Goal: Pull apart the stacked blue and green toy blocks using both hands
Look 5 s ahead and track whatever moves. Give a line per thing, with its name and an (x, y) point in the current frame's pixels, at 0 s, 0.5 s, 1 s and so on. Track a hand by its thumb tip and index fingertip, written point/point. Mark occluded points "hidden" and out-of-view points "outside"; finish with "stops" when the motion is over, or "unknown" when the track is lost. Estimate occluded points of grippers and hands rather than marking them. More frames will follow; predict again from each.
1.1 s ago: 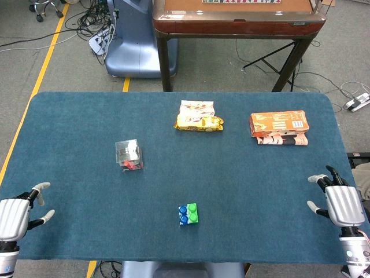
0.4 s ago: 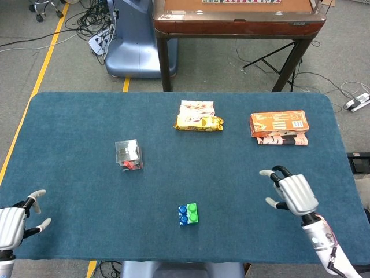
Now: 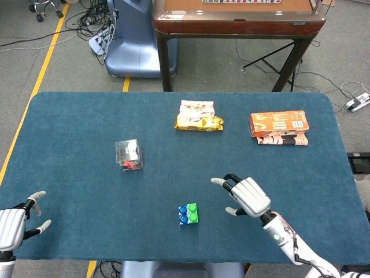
blue toy block: (188, 215) (188, 215) (188, 215) (187, 214) (187, 210) (187, 209) (188, 209) (188, 208) (188, 201) (186, 188) (177, 183)
green toy block: (193, 213) (193, 213) (193, 213) (192, 211) (191, 207) (192, 204) (192, 204) (191, 205) (192, 199) (192, 186) (183, 181)
left robot hand: (50, 221)/(46, 193) (54, 221)/(49, 193) (55, 221)/(50, 193) (56, 223)/(51, 194) (57, 224)/(53, 196) (58, 225)/(54, 196) (59, 225)/(55, 197) (61, 225)/(57, 196) (71, 220)/(68, 191) (99, 208)/(96, 177) (123, 201)/(119, 165)
right robot hand: (226, 209)/(211, 180) (208, 219)/(189, 186) (198, 225)/(177, 193) (195, 223)/(174, 191) (193, 217)/(174, 186) (196, 214)/(180, 188) (197, 213)/(186, 193) (197, 214)/(187, 194) (197, 209)/(188, 188) (196, 197)/(188, 174) (188, 192)/(179, 169)

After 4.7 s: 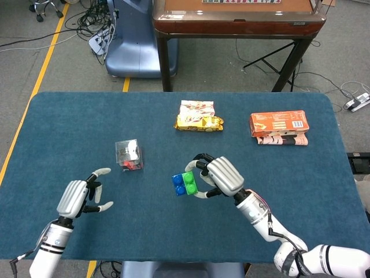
blue toy block: (184, 184) (173, 182) (162, 180) (154, 179) (148, 180) (146, 181) (146, 181) (145, 183) (144, 189) (141, 202) (139, 200)
green toy block: (190, 183) (179, 180) (169, 178) (160, 178) (153, 179) (151, 180) (151, 181) (154, 179) (164, 176) (190, 172) (187, 158)
left robot hand: (113, 203)/(110, 170) (130, 199)/(125, 161) (142, 196)/(135, 155) (147, 194)/(138, 153) (149, 193)/(138, 153) (149, 193)/(142, 162) (148, 192)/(144, 168) (148, 194)/(143, 170) (146, 200)/(143, 177) (139, 211)/(137, 186) (124, 203)/(118, 165)
right robot hand: (194, 194)/(186, 170) (183, 191)/(175, 168) (173, 189)/(165, 166) (164, 189)/(157, 166) (158, 190)/(151, 167) (155, 192)/(149, 168) (155, 192)/(149, 169) (157, 191)/(151, 167) (167, 188)/(162, 164) (198, 184)/(192, 158) (223, 181)/(214, 142)

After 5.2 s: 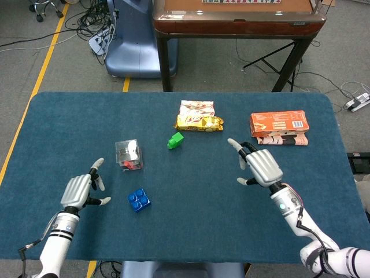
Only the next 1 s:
green toy block: (175, 141) (161, 134) (161, 134)
left robot hand: (110, 198)/(103, 159) (59, 188)/(56, 160) (36, 203)/(30, 175)
right robot hand: (237, 180)/(228, 140) (279, 183)/(276, 142) (316, 199)/(319, 159)

